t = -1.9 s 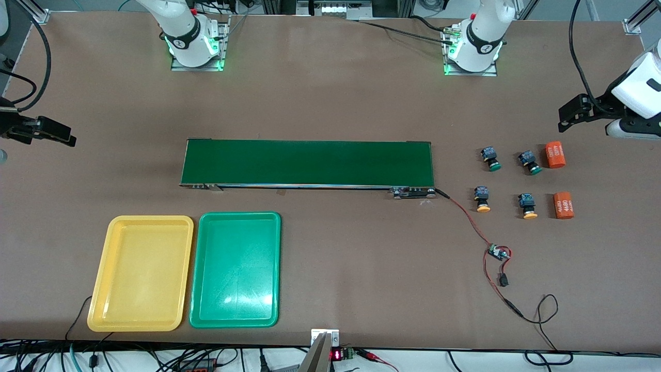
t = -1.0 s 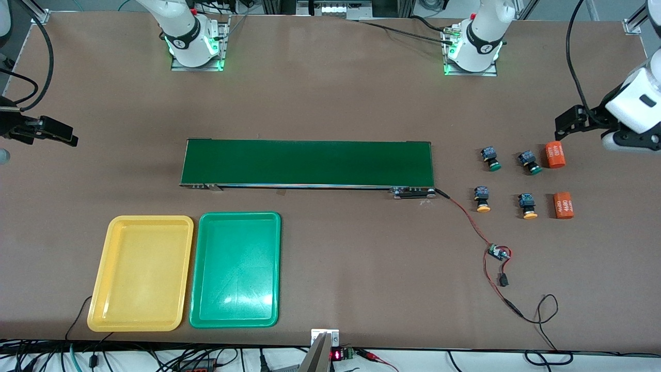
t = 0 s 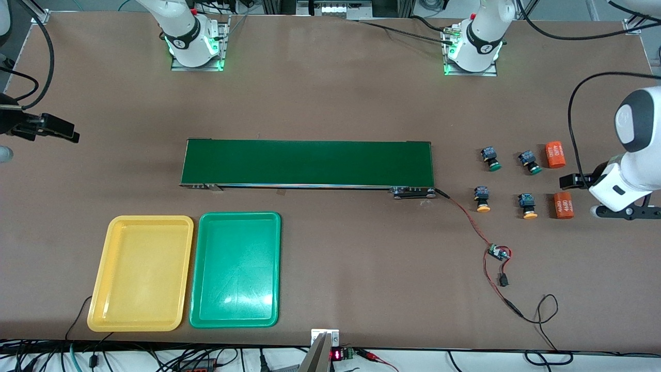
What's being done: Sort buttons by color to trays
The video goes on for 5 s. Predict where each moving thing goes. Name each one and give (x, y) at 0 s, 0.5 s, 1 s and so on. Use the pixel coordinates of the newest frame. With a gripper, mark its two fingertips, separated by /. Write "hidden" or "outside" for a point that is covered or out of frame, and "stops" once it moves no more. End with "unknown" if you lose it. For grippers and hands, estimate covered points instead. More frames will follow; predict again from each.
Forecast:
orange cylinder: (563, 206) (563, 206) (562, 207) (560, 209) (561, 208) (519, 188) hidden hidden (406, 164) (402, 161) (397, 160)
robot's left gripper: (564, 187)/(601, 188) (560, 203)/(593, 206) (556, 206)/(586, 210) (552, 207)/(567, 209) (552, 207)/(567, 211) (514, 177)/(527, 185) (464, 167)/(471, 181) (422, 165)/(425, 179) (407, 157)/(408, 171) (408, 150)/(411, 176) (424, 142)/(438, 169)
robot's right gripper: (37, 135)/(77, 137) (9, 103)/(57, 106) (23, 120)/(68, 122) (18, 135)/(64, 137) (23, 149)/(67, 151) (31, 152)/(74, 153) (31, 144)/(74, 145) (31, 137)/(74, 138) (24, 125)/(67, 126) stops

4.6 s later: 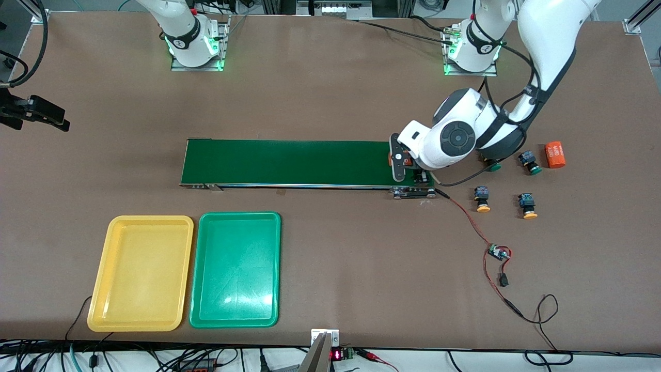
orange cylinder: (402, 160) (396, 161) (390, 161) (384, 161) (378, 161) (372, 161) (366, 161) (361, 161) (354, 161) (348, 161) (342, 160)
yellow push button: (481, 198) (481, 198) (481, 198) (481, 198) (481, 198) (481, 197) (480, 193) (479, 189) hidden hidden (398, 164)
robot's left gripper: (410, 148)/(413, 176) (426, 143)/(443, 169) (462, 180)/(494, 193) (487, 200)/(519, 206) (478, 202)/(506, 200) (470, 199)/(496, 199) (474, 196)/(486, 196) (470, 188)/(482, 188) (423, 165)/(436, 164) (399, 158)/(411, 158) (393, 158)/(419, 158)

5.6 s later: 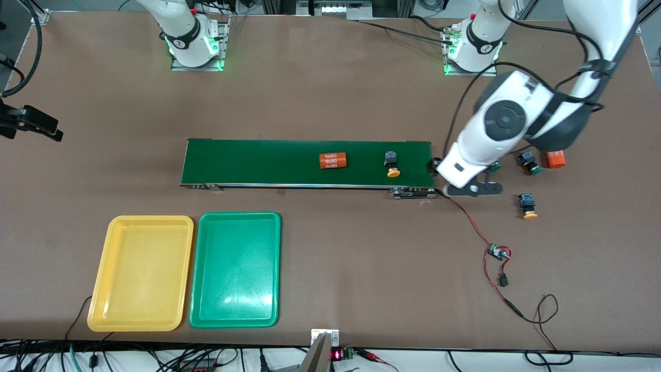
orange cylinder: (333, 160) (326, 160) (319, 160) (312, 160) (306, 160) (299, 160) (293, 160) (286, 160) (280, 160) (273, 159) (266, 159)
yellow push button: (391, 164) (385, 164) (378, 164) (371, 164) (364, 164) (359, 164) (352, 163) (346, 163) (340, 163) (333, 163) (326, 163)
yellow push button: (528, 206) hidden (528, 206) (528, 206) (522, 206) (498, 200) (441, 182) (406, 167) hidden (392, 164) (386, 164)
robot's left gripper: (435, 173)/(467, 171) (504, 195)/(537, 193) (517, 208)/(547, 208) (516, 205)/(540, 205) (516, 204)/(528, 204) (496, 197)/(509, 199) (437, 177)/(450, 178) (401, 163)/(414, 163) (390, 158)/(413, 159) (433, 170)/(465, 169) (494, 185)/(529, 188)

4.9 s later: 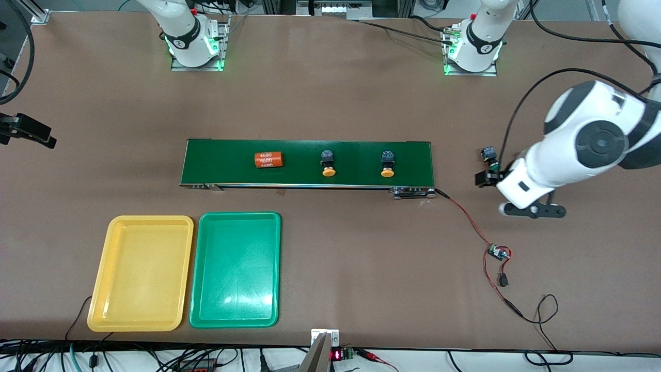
orange cylinder: (268, 159) (261, 159) (255, 159) (249, 159) (244, 159) (238, 159) hidden hidden hidden hidden (208, 159)
orange cylinder: hidden (555, 154) (555, 154) (555, 154) (554, 154) (549, 157) (517, 160) (484, 164) (453, 167) (426, 164) (402, 161)
yellow push button: (327, 163) (321, 163) (315, 163) (309, 163) (303, 163) (297, 163) (291, 163) (285, 163) (279, 163) (273, 163) (267, 163)
yellow push button: (387, 164) (381, 163) (375, 163) (369, 163) (363, 163) (356, 163) (350, 163) (345, 163) (339, 163) (333, 163) (328, 163)
robot's left gripper: (480, 183)/(514, 185) (538, 186)/(571, 191) (558, 169)/(588, 174) (553, 154)/(580, 157) (543, 151)/(563, 154) (548, 154)/(562, 156) (567, 163)/(584, 167) (516, 168)/(530, 179) (454, 156)/(457, 171) (420, 150)/(421, 165) (404, 149)/(405, 169)
robot's right gripper: (10, 141)/(52, 145) (27, 149)/(67, 152) (31, 151)/(71, 154) (33, 151)/(73, 154) (35, 151)/(75, 154) (36, 152)/(76, 154) (80, 154)/(114, 154) (161, 169)/(194, 171) (223, 167)/(256, 170) (244, 160)/(273, 162) (248, 160)/(276, 162)

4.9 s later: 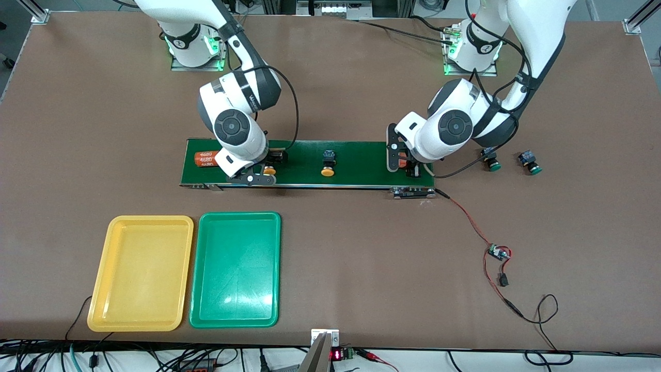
orange cylinder: (209, 159) (202, 158) (196, 158) (191, 157) (188, 157) hidden hidden (154, 174) stops
orange cylinder: (404, 161) (391, 161) (385, 161) (379, 161) (372, 160) (366, 160) (359, 160) (352, 160) (346, 160) (340, 160) (333, 160)
yellow push button: (268, 163) (261, 163) (255, 172) (204, 206) (172, 231) (166, 245) stops
yellow push button: (328, 163) (322, 163) (316, 163) (309, 163) (302, 162) (295, 162) (289, 162) (282, 162) (276, 162) (269, 162) (263, 162)
green push button: (491, 159) (491, 159) hidden hidden (491, 159) (491, 159) (492, 157) (481, 155) (443, 153) (412, 158) (399, 163)
robot's left gripper: (404, 150)/(405, 167) (413, 141)/(419, 170) (459, 152)/(486, 172) (483, 159)/(514, 159) (484, 152)/(511, 149) (478, 159)/(504, 156) (481, 159)/(495, 157) (486, 153)/(498, 152) (432, 149)/(444, 151) (400, 158)/(412, 161) (406, 161)/(434, 166)
robot's right gripper: (249, 160)/(277, 162) (250, 162)/(271, 163) (246, 171)/(259, 172) (189, 207)/(202, 211) (161, 231)/(173, 234) (162, 246)/(174, 247) (154, 237)/(182, 241) (162, 205)/(193, 208) (217, 174)/(246, 180) (233, 164)/(262, 168) (238, 160)/(266, 164)

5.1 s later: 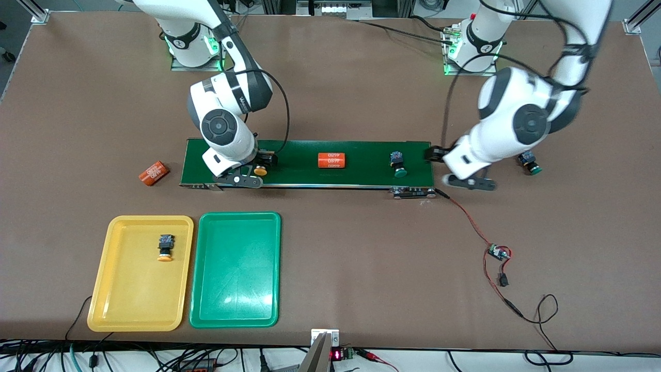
orange cylinder: (332, 160) (324, 160) (318, 160) (312, 160) (306, 160) (299, 159) (292, 159) (286, 159) (280, 159) (274, 159) (268, 159)
yellow push button: (261, 162) (255, 165) (217, 188) (180, 211) (148, 232) (147, 243) (145, 246) stops
green push button: (398, 164) (391, 164) (385, 164) (378, 164) (372, 164) (366, 164) (358, 164) (352, 163) (346, 163) (340, 163) (335, 163)
green push button: (530, 162) (530, 162) (530, 162) (530, 162) (530, 162) (530, 162) (517, 154) (452, 155) (402, 158) (398, 160) (393, 161)
robot's left gripper: (427, 161)/(455, 165) (502, 164)/(533, 162) (521, 163)/(549, 160) (523, 165)/(550, 163) (517, 163)/(539, 160) (521, 161)/(532, 159) (509, 151)/(522, 151) (443, 151)/(455, 152) (396, 154)/(408, 156) (392, 153)/(414, 155) (434, 154)/(465, 156)
robot's right gripper: (239, 160)/(267, 164) (244, 165)/(266, 168) (232, 177)/(242, 179) (174, 214)/(184, 217) (139, 238)/(150, 238) (141, 248)/(151, 246) (133, 253)/(148, 250) (121, 255)/(153, 249) (120, 245)/(152, 239) (119, 225)/(152, 222) (140, 193)/(173, 193)

